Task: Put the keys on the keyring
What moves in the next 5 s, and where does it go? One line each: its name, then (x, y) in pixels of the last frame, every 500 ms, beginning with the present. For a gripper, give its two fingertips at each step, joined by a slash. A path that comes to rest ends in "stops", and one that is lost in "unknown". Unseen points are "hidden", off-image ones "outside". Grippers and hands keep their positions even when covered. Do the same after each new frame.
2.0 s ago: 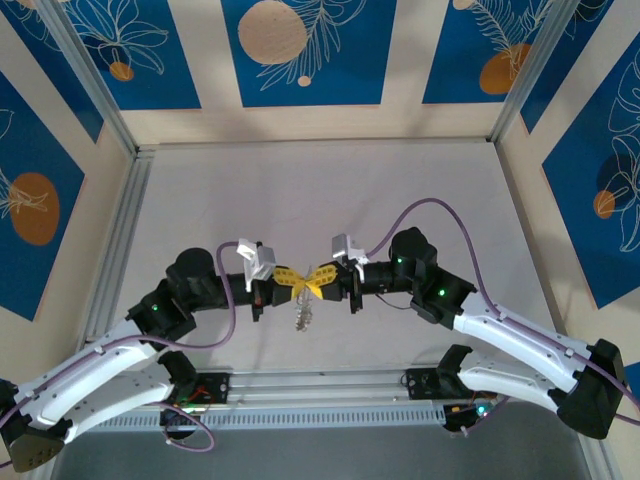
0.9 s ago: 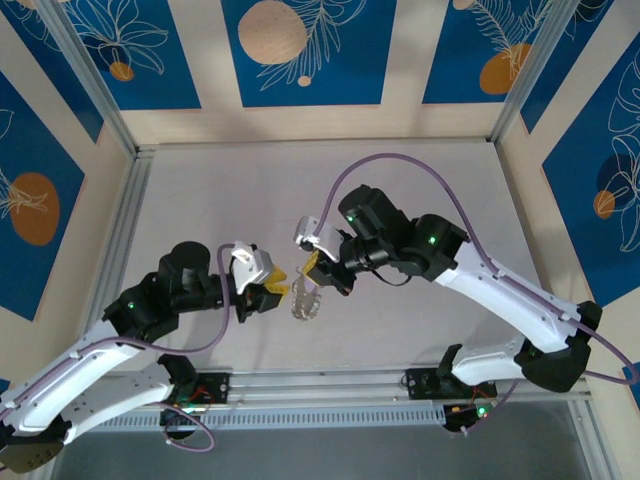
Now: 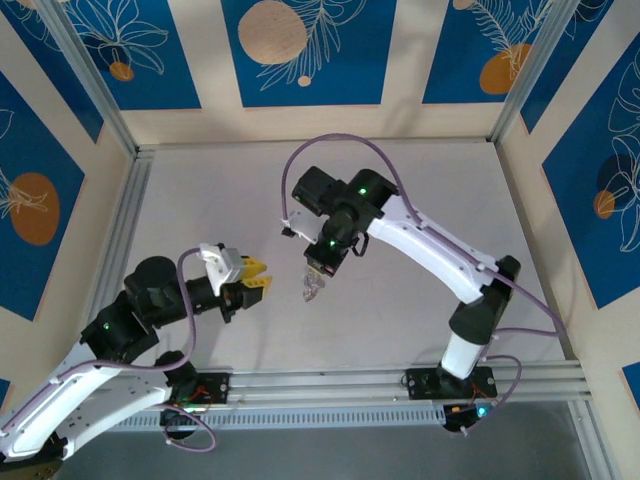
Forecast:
metal disc with keyrings: (314, 282) (323, 292) (314, 296) (297, 319) (300, 318) (297, 324) (297, 325) (298, 322) stops
key with green tag: (310, 287) (313, 296) (307, 302) (292, 329) (306, 329) (305, 337) (302, 339) (295, 332) (295, 325) (301, 318) (305, 315)
robot's left gripper: (267, 266)/(272, 277) (270, 269)/(275, 278) (271, 273)/(276, 281) (281, 274)/(287, 286) (291, 283)/(295, 296) (291, 285)/(294, 298) (289, 283)/(293, 300) (289, 279)/(292, 298) (292, 278)/(295, 298) (294, 281)/(297, 295) (298, 292)/(298, 292)
robot's right gripper: (318, 267)/(318, 267) (327, 280)/(328, 280) (314, 286)/(314, 286) (302, 293)/(302, 293) (304, 296)/(304, 296) stops

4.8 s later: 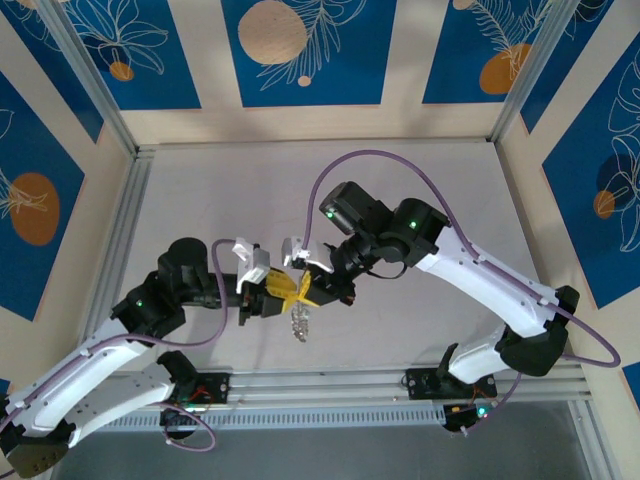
metal disc with keyrings: (299, 318) (299, 319) (300, 320) (290, 311) (279, 300) stops
key with green tag: (304, 313) (307, 318) (309, 324) (292, 317) (273, 308) (272, 301) (271, 298) (270, 295) (274, 305) (270, 294) (278, 300)
robot's left gripper: (297, 287)/(298, 294) (298, 290)/(298, 290) (299, 289)/(299, 289) (286, 280)/(286, 280) (269, 273)/(269, 273) stops
robot's right gripper: (301, 300)/(301, 300) (309, 315)/(307, 289) (328, 279)/(331, 264) (325, 271)/(340, 262) (319, 282)/(332, 276) (316, 288)/(326, 285) (317, 290)/(325, 288) (314, 287)/(324, 285) (319, 284)/(323, 283) (320, 282)/(320, 282) (319, 269)/(319, 269)

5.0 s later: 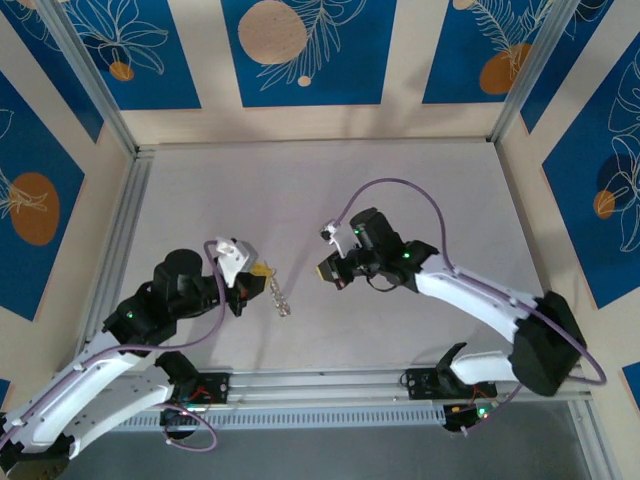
metal disc with keyrings: (278, 295) (287, 299) (294, 302) (295, 303) (296, 305) (294, 303) (291, 300) (288, 300) (290, 305) (295, 310) (297, 313)
key with purple tag: (319, 273) (308, 279) (299, 284) (300, 287) (302, 289) (300, 288) (297, 283) (297, 281) (299, 282) (298, 288) (297, 294)
key with green tag: (278, 300) (282, 302) (287, 304) (290, 307) (293, 309) (292, 307) (287, 303) (284, 302) (285, 307) (292, 312) (296, 315)
robot's left gripper: (270, 271)/(270, 271) (282, 278)/(282, 278) (286, 280)/(286, 280) (286, 280)/(286, 280) (286, 281)/(286, 281) (286, 280)/(286, 280) (285, 280)/(285, 280) (285, 280)/(285, 280) (285, 282)/(285, 282) (290, 287)/(290, 287) (292, 288)/(292, 288)
robot's right gripper: (319, 269)/(319, 269) (314, 277)/(314, 277) (298, 280)/(298, 280) (301, 280)/(301, 280) (296, 282)/(296, 282) (293, 279)/(293, 279) (296, 277)/(296, 277) (295, 277)/(295, 277) (304, 272)/(308, 262) (303, 276)/(305, 265) (300, 292)/(299, 277)

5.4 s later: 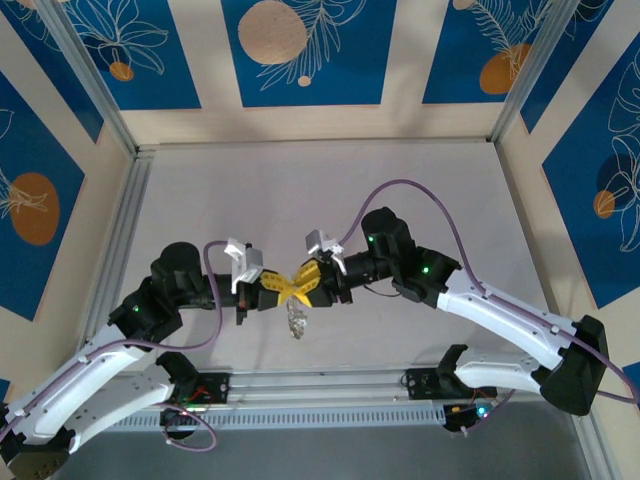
key with purple tag: (296, 298) (299, 300) (303, 303) (306, 306) (303, 308) (298, 300) (302, 294) (304, 291) (304, 291) (301, 293) (312, 295)
robot's right gripper: (294, 295)/(294, 285) (298, 284)/(298, 284) (303, 285)/(303, 285) (299, 297)/(299, 296) (299, 300)/(299, 300) (301, 298)/(301, 295) (303, 298)/(303, 292) (310, 292)/(311, 284) (309, 288)/(309, 288) (299, 292)/(299, 292) (313, 295)/(312, 281)

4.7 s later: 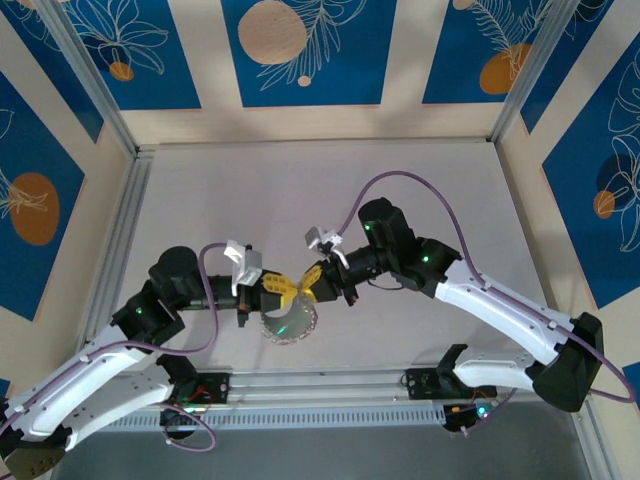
metal disc with keyrings: (289, 317) (297, 309) (301, 315) (297, 312) (307, 309) (303, 302) (288, 298) (289, 306) (306, 308) (318, 309) (314, 317)
key with purple tag: (301, 291) (319, 297) (305, 297) (304, 295) (303, 294) (307, 285) (300, 288) (302, 296) (320, 298) (332, 301) (331, 308)
key with green tag: (283, 326) (294, 314) (302, 318) (295, 316) (298, 313) (313, 306) (278, 307) (274, 312) (305, 315) (332, 317) (326, 323)
robot's left gripper: (296, 290)/(296, 290) (296, 291)/(296, 291) (297, 291)/(297, 291) (298, 291)/(298, 291) (298, 287)/(298, 287) (292, 273)/(295, 287) (283, 274)/(287, 289) (288, 282)/(291, 296) (277, 286)/(280, 299) (284, 285)/(287, 295) (295, 285)/(298, 296)
robot's right gripper: (298, 293)/(298, 293) (318, 287)/(318, 271) (307, 291)/(305, 279) (305, 293)/(303, 282) (301, 288)/(301, 288) (308, 270)/(308, 270) (299, 281)/(299, 281) (296, 289)/(296, 288) (306, 289)/(306, 289) (325, 289)/(325, 288) (318, 303)/(318, 303)

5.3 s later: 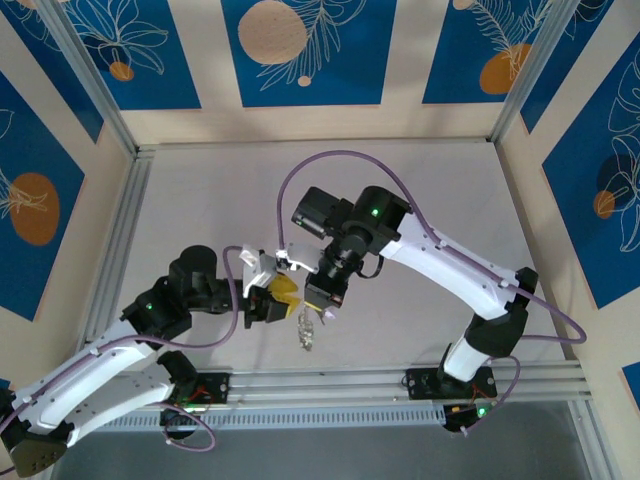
key with purple tag: (326, 313) (324, 314) (322, 315) (319, 315) (312, 311) (307, 306) (303, 299) (303, 301) (302, 298) (300, 293) (298, 294)
robot's right gripper: (313, 304)/(313, 304) (311, 306)/(311, 306) (308, 303)/(308, 303) (304, 305)/(304, 305) (304, 305)/(304, 301) (308, 299)/(308, 298) (307, 296)/(307, 296) (302, 299)/(302, 299) (319, 298)/(318, 286) (308, 300)/(306, 294) (304, 301)/(304, 301)

